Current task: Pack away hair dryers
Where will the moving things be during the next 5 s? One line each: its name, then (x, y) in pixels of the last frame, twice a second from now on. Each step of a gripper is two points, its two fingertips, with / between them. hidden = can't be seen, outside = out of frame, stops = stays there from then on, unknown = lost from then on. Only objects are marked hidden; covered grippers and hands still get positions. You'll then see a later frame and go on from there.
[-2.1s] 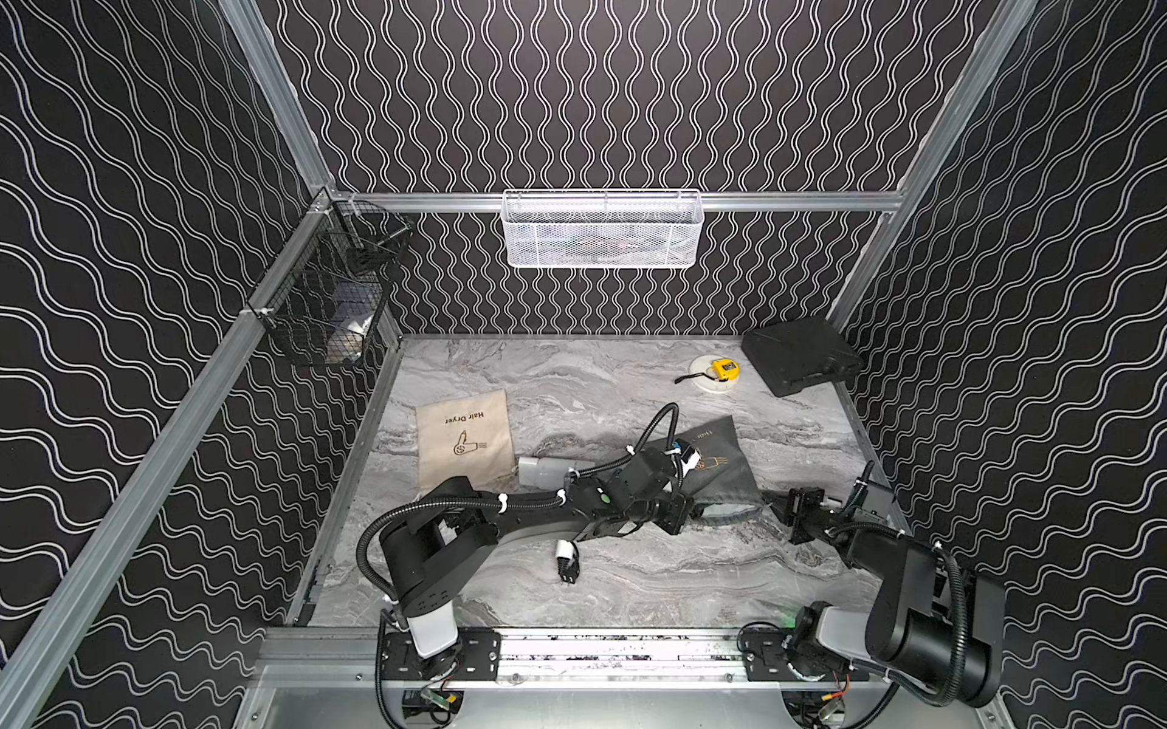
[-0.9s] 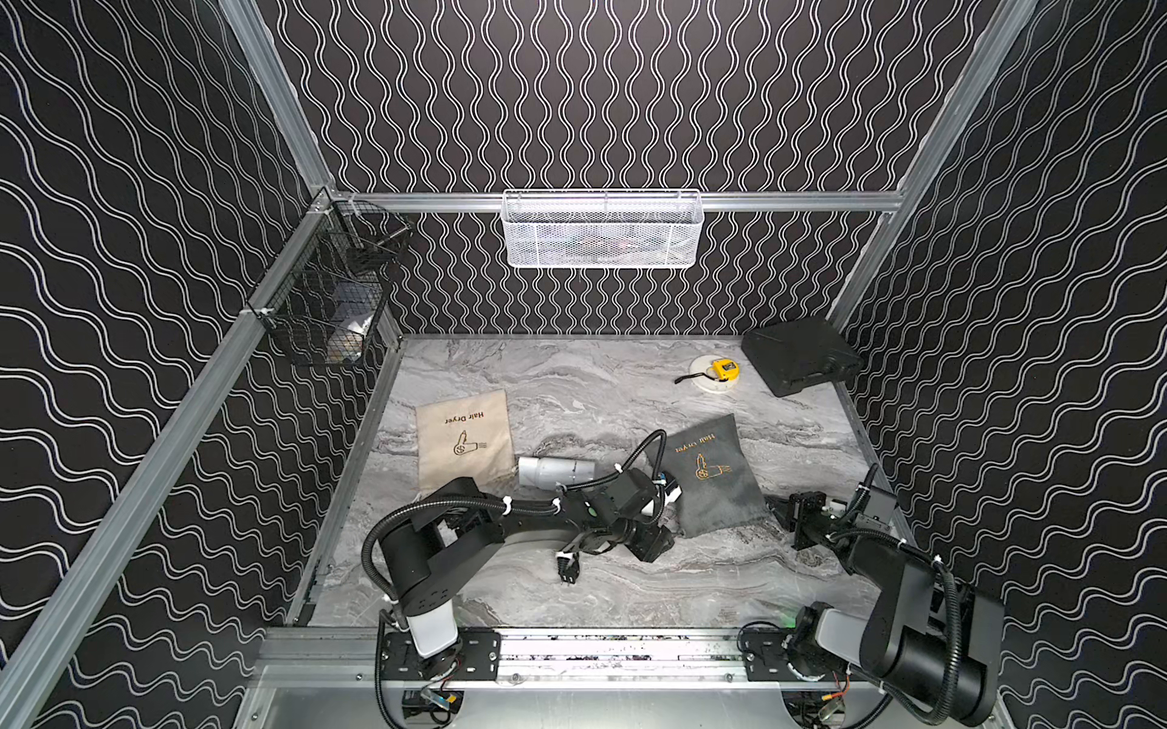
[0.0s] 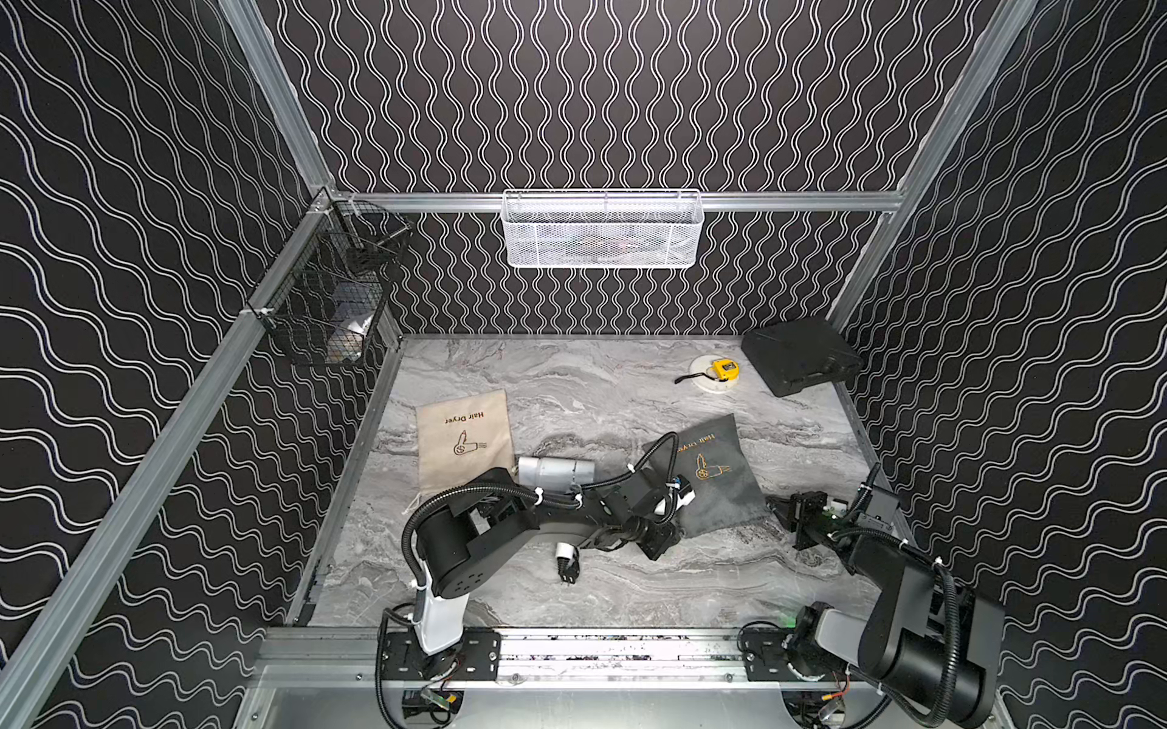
grey drawstring bag: (713, 474) (713, 474) (705, 463) (700, 454) (698, 457) (700, 463) (712, 472) (716, 490) (717, 494) (725, 488) (736, 482)
robot's left gripper: (671, 533)/(679, 541) (670, 534)/(671, 535) (649, 500)/(650, 501) (631, 464)/(632, 465) (625, 429)/(626, 429) (557, 413)/(557, 412) (585, 423)/(586, 423) (642, 474)/(643, 475) (684, 516)/(685, 516) (711, 518)/(715, 519) (721, 506)/(737, 511)
robot's right gripper: (768, 500)/(767, 501) (773, 494)/(772, 495) (792, 480)/(791, 481) (807, 468)/(806, 469) (817, 464)/(816, 465) (832, 473)/(831, 474) (827, 468)/(826, 470) (787, 463)/(786, 464) (769, 477)/(769, 479) (768, 465)/(767, 490) (778, 446)/(781, 485)

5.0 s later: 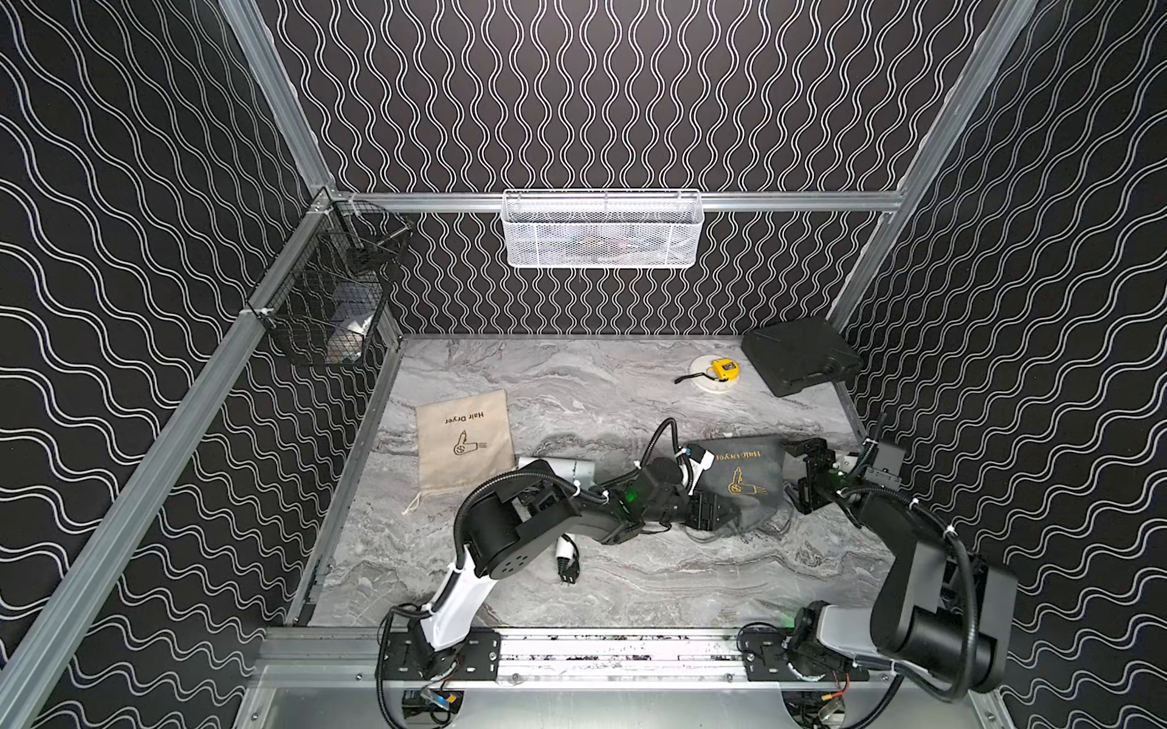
white hair dryer: (563, 503) (563, 503) (563, 503) (563, 503) (563, 503) (563, 503) (565, 503) (581, 501) (626, 492) (638, 492) (638, 492)
beige drawstring bag: (465, 443) (465, 443) (465, 443) (465, 443) (465, 443) (465, 443) (466, 442) (476, 438) (505, 431) (514, 435) (516, 439)
robot's left gripper: (719, 505)/(738, 510) (684, 482)/(723, 502) (652, 468)/(694, 494) (609, 454)/(653, 477) (518, 439)/(565, 439) (437, 446)/(477, 424) (448, 464)/(474, 450) (468, 464)/(492, 453) (511, 455)/(534, 449) (520, 465)/(545, 461) (520, 463)/(557, 459)
robot's right gripper: (779, 444)/(783, 484) (801, 429)/(812, 471) (792, 418)/(811, 456) (719, 430)/(749, 455) (632, 474)/(667, 484) (572, 511)/(608, 512) (553, 520)/(586, 520) (579, 511)/(595, 513) (624, 505)/(639, 507) (635, 503)/(653, 504) (638, 499)/(668, 502)

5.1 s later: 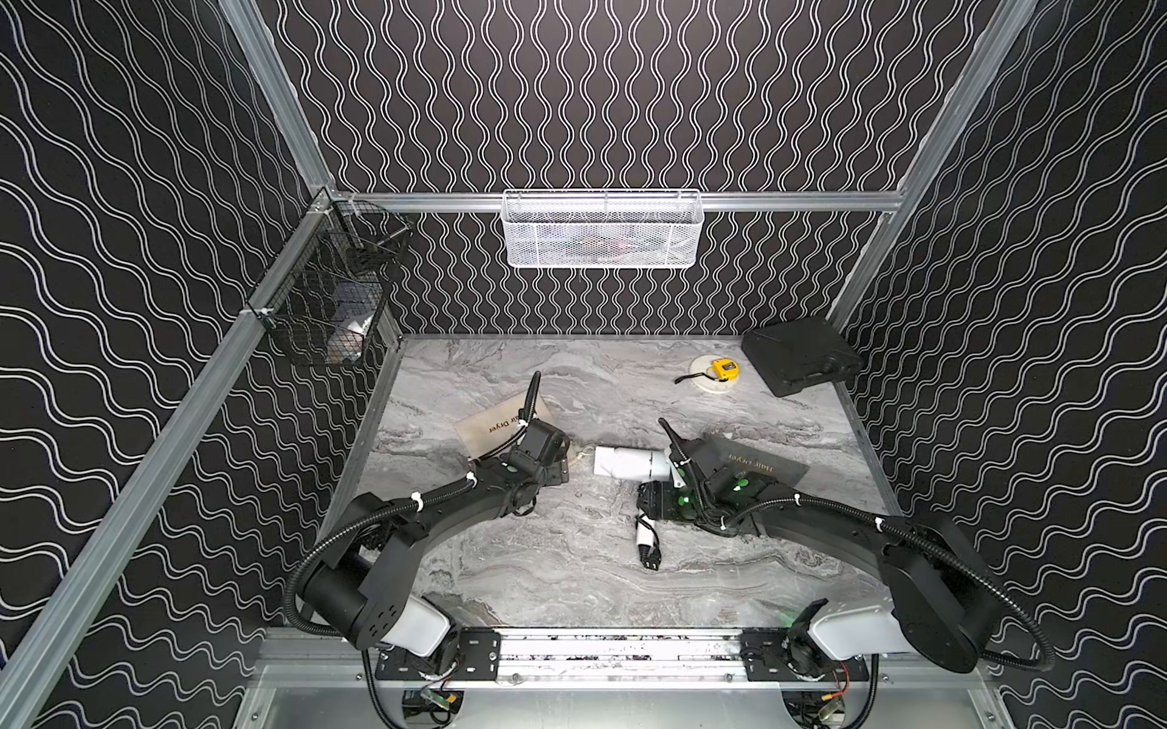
white hair dryer: (638, 492) (638, 493) (642, 490) (649, 482) (644, 477) (644, 476) (644, 476) (646, 480) (641, 482) (635, 473) (626, 467)
robot's left gripper: (521, 463)/(559, 459) (524, 467)/(562, 464) (532, 465)/(570, 464) (548, 434)/(588, 432) (591, 423)/(619, 429) (610, 439)/(632, 450) (624, 456)/(639, 467) (629, 463)/(642, 473) (622, 461)/(638, 469) (619, 452)/(637, 458) (609, 446)/(629, 450)
robot's right gripper: (640, 503)/(670, 506) (634, 514)/(659, 518) (648, 511)/(660, 513) (662, 503)/(675, 501) (655, 502)/(668, 495) (655, 500)/(668, 492) (655, 503)/(667, 494) (657, 508)/(670, 500) (648, 505)/(661, 500) (642, 490)/(655, 489) (648, 464)/(675, 465)

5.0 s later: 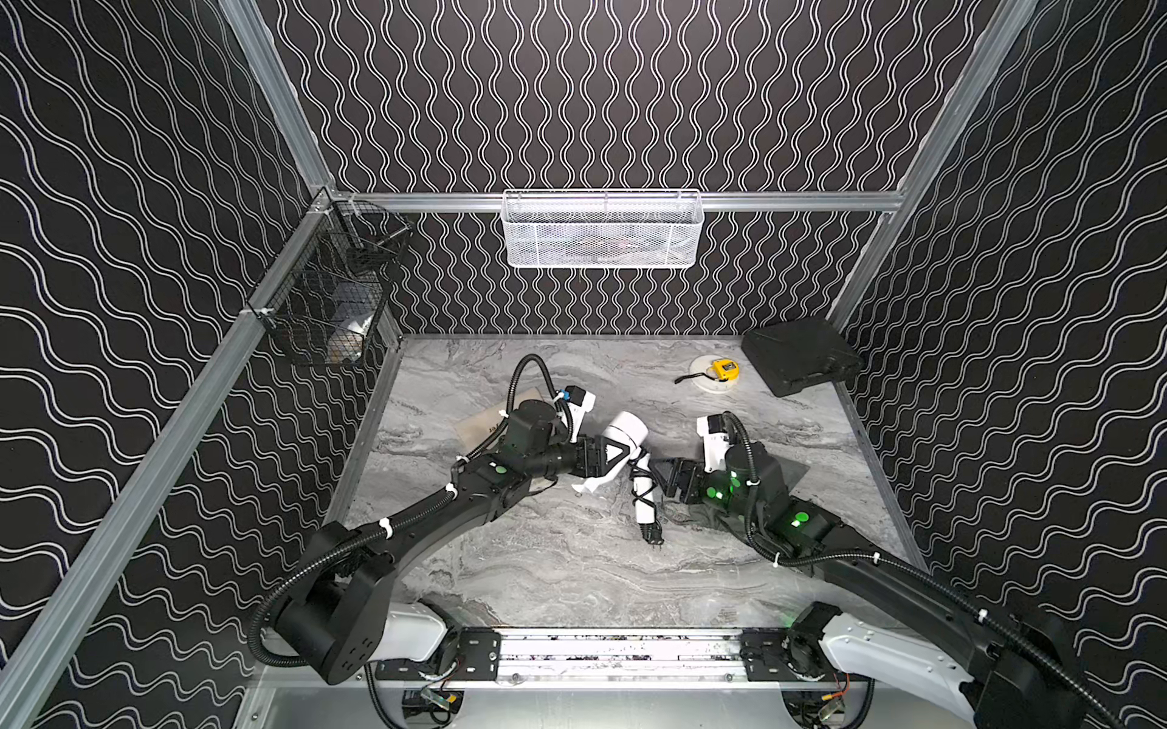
robot's right gripper: (649, 463)/(677, 465) (653, 480)/(673, 479) (642, 478)/(651, 478) (638, 472)/(644, 472) (638, 477)/(642, 477) (638, 481)/(642, 481) (639, 482)/(641, 482) (622, 473)/(626, 475) (621, 470)/(626, 473) (630, 471)/(633, 472) (655, 461)/(658, 463)

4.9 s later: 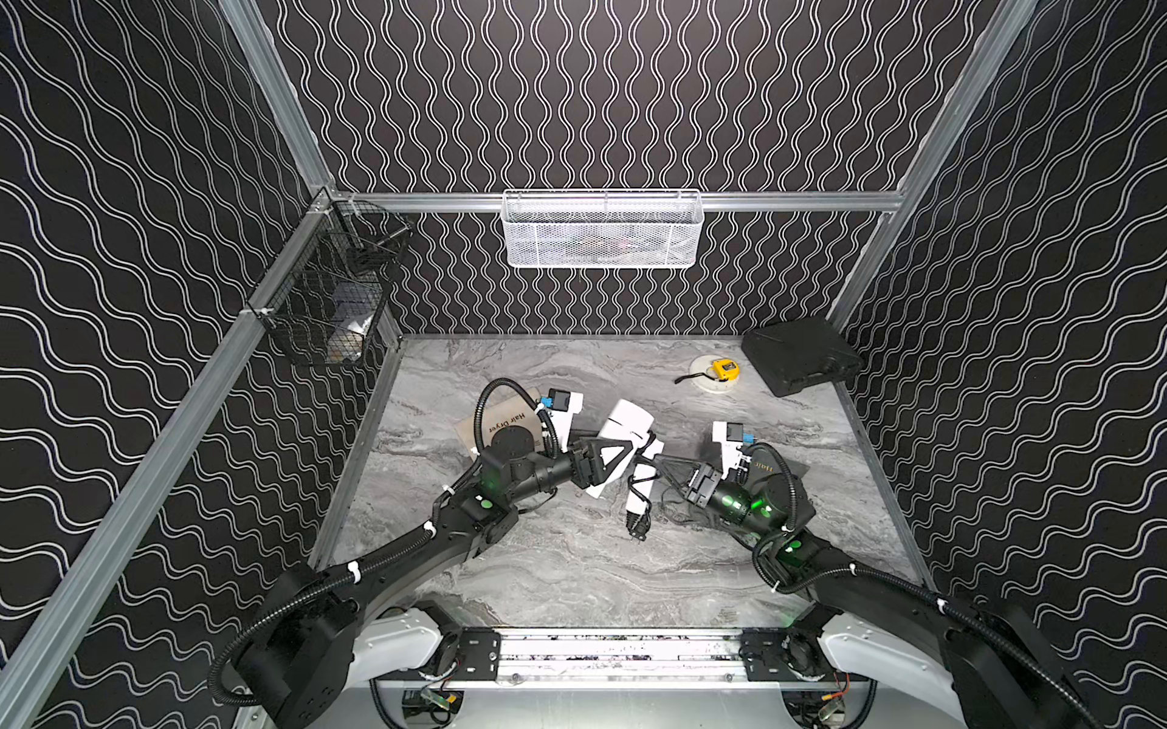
white hair dryer: (627, 461) (631, 454) (629, 448) (614, 442) (611, 447) (618, 458) (619, 460) (629, 462) (645, 471) (654, 486) (662, 497)
robot's left gripper: (612, 436)/(630, 444) (616, 429)/(630, 434) (614, 425)/(627, 429) (601, 424)/(614, 426) (596, 425)/(610, 427) (606, 437)/(619, 438) (606, 438)/(617, 439) (603, 447)/(620, 450) (554, 446)/(594, 445) (512, 469)/(538, 464) (524, 472)/(540, 468)
robot's right gripper: (655, 459)/(657, 461) (643, 474)/(645, 475) (642, 471)/(642, 471) (626, 463)/(626, 464) (623, 462)/(623, 463) (633, 466)/(632, 467) (628, 463)/(627, 465) (637, 468)/(636, 469) (654, 472)/(655, 477) (661, 486)/(666, 491) (667, 495)/(673, 500)

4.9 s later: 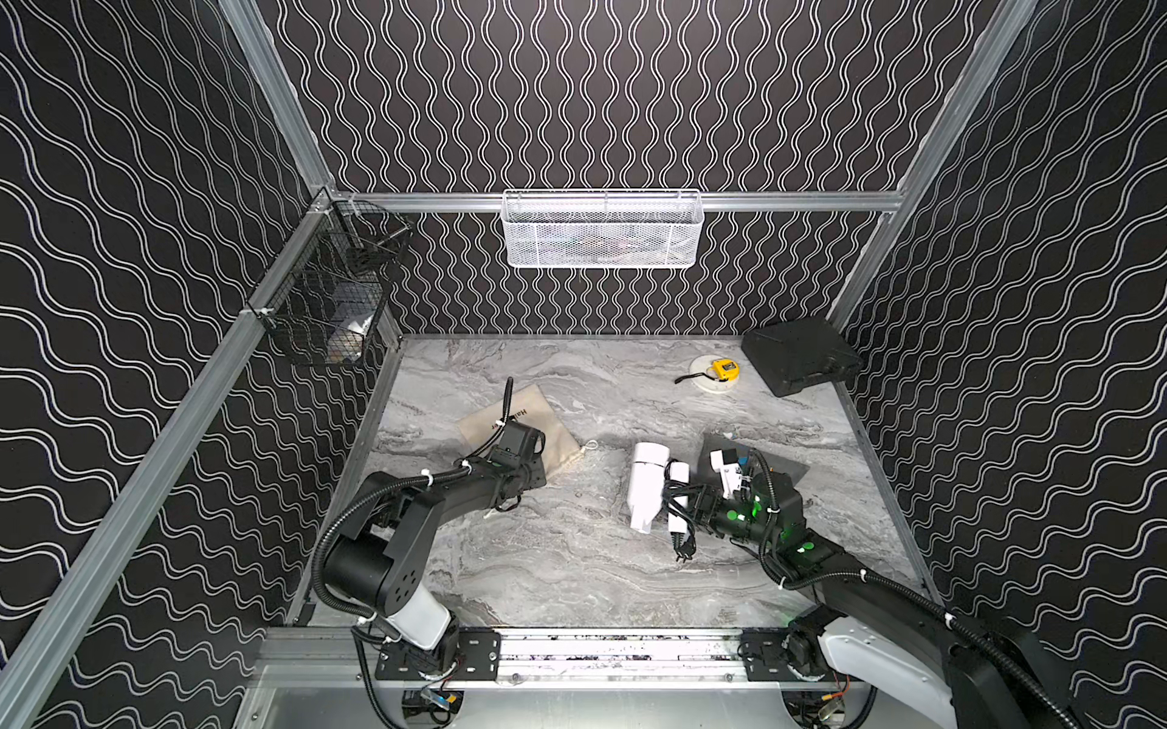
white hair dryer: (660, 496) (673, 505) (681, 508) (683, 510) (682, 512) (682, 514) (682, 516) (682, 520) (681, 522) (672, 527) (658, 531)
beige drawstring bag: (520, 439) (542, 441) (555, 451) (560, 455) (560, 457) (562, 458) (565, 459) (569, 461) (570, 461) (579, 464) (593, 465)
robot's left gripper: (520, 474)/(538, 470) (560, 474)/(574, 473) (575, 485)/(593, 487) (571, 491)/(593, 498) (576, 497)/(595, 505) (583, 500)/(591, 503) (589, 502)/(591, 503) (593, 502)/(599, 505) (597, 501)/(599, 502) (609, 491)/(610, 492) (627, 486)/(628, 486)
robot's right gripper: (666, 494)/(671, 499) (678, 502)/(684, 508) (688, 504)/(695, 511) (687, 506)/(694, 512) (686, 510)/(693, 517) (686, 510)/(693, 517) (687, 515)/(694, 522) (685, 519)/(693, 526) (686, 520)/(693, 526) (679, 526)/(686, 532) (659, 532)/(668, 535)

